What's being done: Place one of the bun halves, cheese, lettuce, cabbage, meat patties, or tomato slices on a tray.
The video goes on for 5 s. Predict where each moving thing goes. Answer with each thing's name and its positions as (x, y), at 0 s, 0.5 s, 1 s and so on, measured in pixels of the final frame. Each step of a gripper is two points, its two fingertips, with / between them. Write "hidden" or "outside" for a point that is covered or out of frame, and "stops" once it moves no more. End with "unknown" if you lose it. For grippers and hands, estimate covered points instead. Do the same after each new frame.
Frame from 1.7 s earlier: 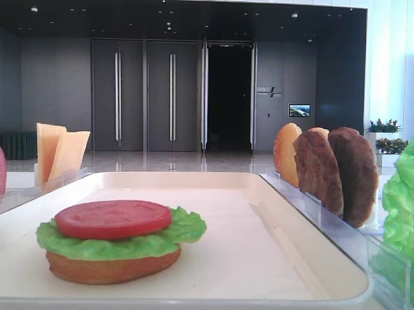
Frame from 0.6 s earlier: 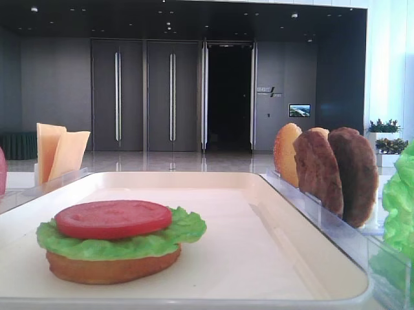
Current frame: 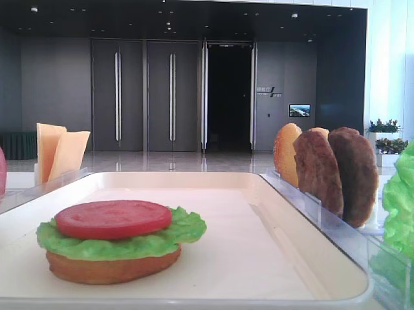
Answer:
robot's right gripper: outside outside outside outside outside outside (343, 37)/(403, 46) (277, 60)/(335, 68) (275, 100)/(335, 103) (275, 107)/(334, 109) (270, 121)/(328, 123)

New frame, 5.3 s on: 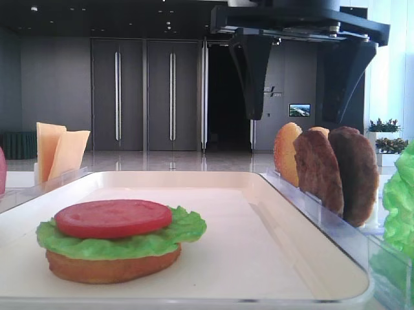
brown meat patty: (319, 175) (319, 175) (319, 175) (319, 175) (319, 175) (318, 176) (317, 177) (317, 177) (301, 150) (285, 94) (282, 67)
robot's right gripper: (267, 121)/(325, 123) (257, 119)/(316, 124) (255, 119)/(315, 124) (259, 139)/(318, 142) (276, 141)/(324, 140) (281, 153)/(328, 151) (286, 152)/(315, 151) (299, 152)/(313, 151) (294, 134)/(308, 133) (270, 64)/(283, 65) (275, 38)/(289, 39)

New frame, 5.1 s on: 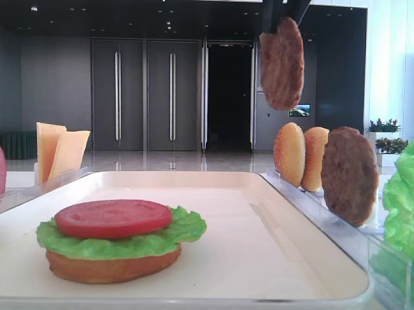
brown meat patty: (282, 64) (338, 64) (353, 42) (298, 44) (220, 53) (148, 54) (105, 89) (78, 134) (83, 162) (70, 145) (73, 137)
robot's right gripper: (275, 35)/(289, 37) (332, 28)/(348, 31) outside outside (227, 21)/(240, 34) (168, 5)/(178, 23) (140, 34)/(153, 51) (106, 83)/(122, 99) (106, 111)/(121, 126) (103, 96)/(117, 112) (111, 92)/(124, 108)

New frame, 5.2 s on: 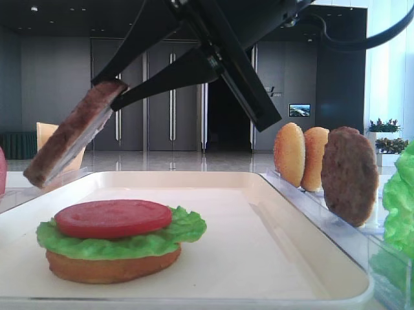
brown meat patty: (75, 134) (76, 144) (75, 171) (61, 168) (88, 158) (91, 162) (96, 168) (96, 169) (96, 170) (104, 180) (116, 191)
robot's right gripper: (104, 85)/(117, 101) (99, 101)/(111, 117) (105, 124)/(117, 140) (96, 117)/(108, 134) (119, 112)/(129, 128) (123, 119)/(134, 134) (126, 125)/(137, 140) (127, 126)/(138, 141) (126, 126)/(138, 143) (114, 113)/(148, 159) (127, 108)/(175, 162)

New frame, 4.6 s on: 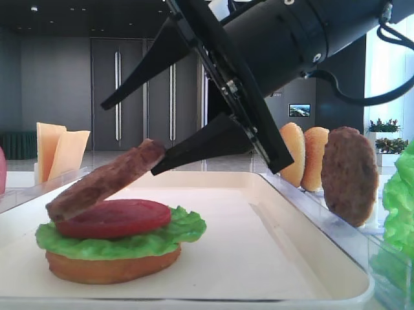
brown meat patty: (105, 181) (117, 193) (123, 209) stops
robot's right gripper: (112, 109)/(150, 160) (130, 112)/(180, 165) (143, 80)/(192, 129) (220, 58)/(268, 83) (283, 10)/(329, 16) (410, 25)/outside outside outside outside stops

